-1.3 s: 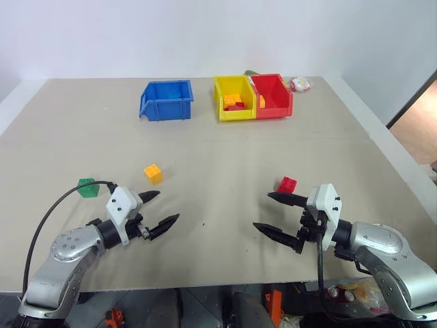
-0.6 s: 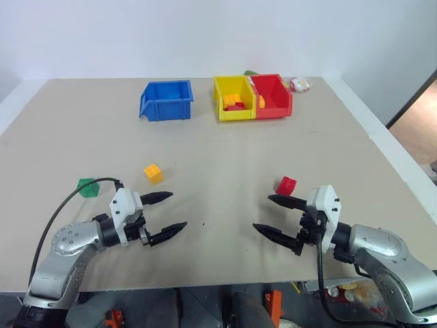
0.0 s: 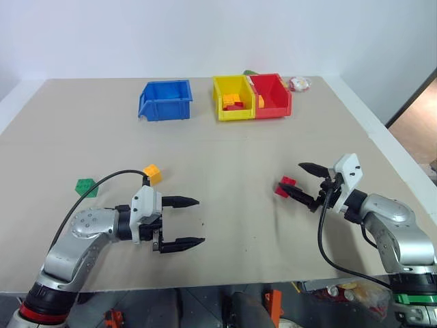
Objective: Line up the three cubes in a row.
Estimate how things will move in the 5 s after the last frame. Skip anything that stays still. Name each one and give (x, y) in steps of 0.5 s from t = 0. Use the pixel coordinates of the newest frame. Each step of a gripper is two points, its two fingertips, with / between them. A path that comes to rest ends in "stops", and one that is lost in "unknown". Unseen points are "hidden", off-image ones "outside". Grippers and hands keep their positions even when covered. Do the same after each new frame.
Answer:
red cube: (287, 186) (274, 180) (261, 173) (243, 177) (231, 198) stops
green cube: (85, 189) (85, 189) (85, 189) (85, 189) (85, 189) (85, 189) (85, 189) (85, 189) (85, 189) (112, 192) (146, 196)
left gripper: (199, 202)/(206, 239) (192, 199)/(201, 233) (184, 196)/(196, 227) (175, 194)/(190, 222) (167, 194)/(184, 222) (163, 188)/(181, 215) (110, 173)/(140, 184) (64, 178)/(100, 178) (60, 183)/(95, 180) (97, 186)/(122, 189) (142, 190)/(155, 200)
right gripper: (298, 164)/(278, 183) (280, 163)/(266, 181) (263, 161)/(254, 178) (241, 168)/(237, 185) (228, 189)/(226, 205) (230, 184)/(231, 208) (230, 169)/(229, 202) (224, 167)/(221, 201) (224, 168)/(220, 201) (227, 170)/(224, 205) (231, 173)/(229, 208)

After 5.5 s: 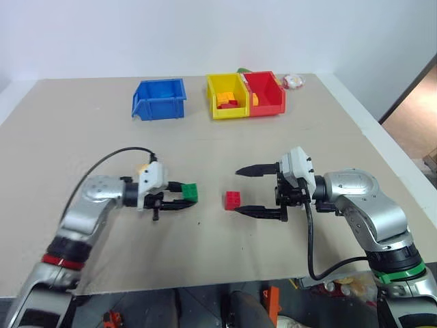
green cube: (190, 193) (199, 200) stops
yellow cube: (150, 174) (150, 174) (150, 174) (150, 174) (150, 174) (150, 174) (150, 173) (148, 173) (143, 181) (150, 188) (155, 198)
left gripper: (192, 187)/(196, 202) (202, 193)/(204, 208) (200, 195)/(203, 213) (174, 179)/(185, 194) (148, 164)/(167, 176) (135, 158)/(158, 170) (144, 165)/(160, 175) (147, 168)/(160, 175) (140, 177)/(156, 180) (146, 183)/(162, 188) (156, 192)/(166, 204)
right gripper: (235, 173)/(234, 209) (236, 172)/(234, 208) (236, 173)/(235, 209) (235, 168)/(232, 203) (234, 162)/(229, 196) (233, 160)/(228, 192) (234, 160)/(229, 193) (235, 161)/(231, 193) (237, 162)/(232, 195) stops

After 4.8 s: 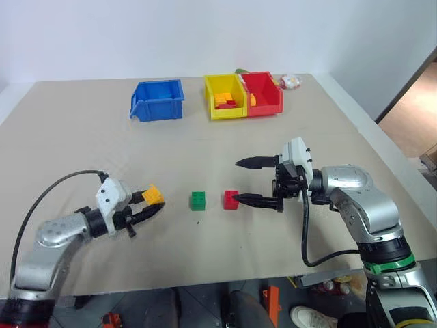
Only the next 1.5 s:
yellow cube: (153, 197) (157, 199) (162, 202) (165, 204)
left gripper: (154, 191)/(165, 202) (159, 193)/(168, 206) (164, 195)/(170, 211) (168, 196)/(172, 213)

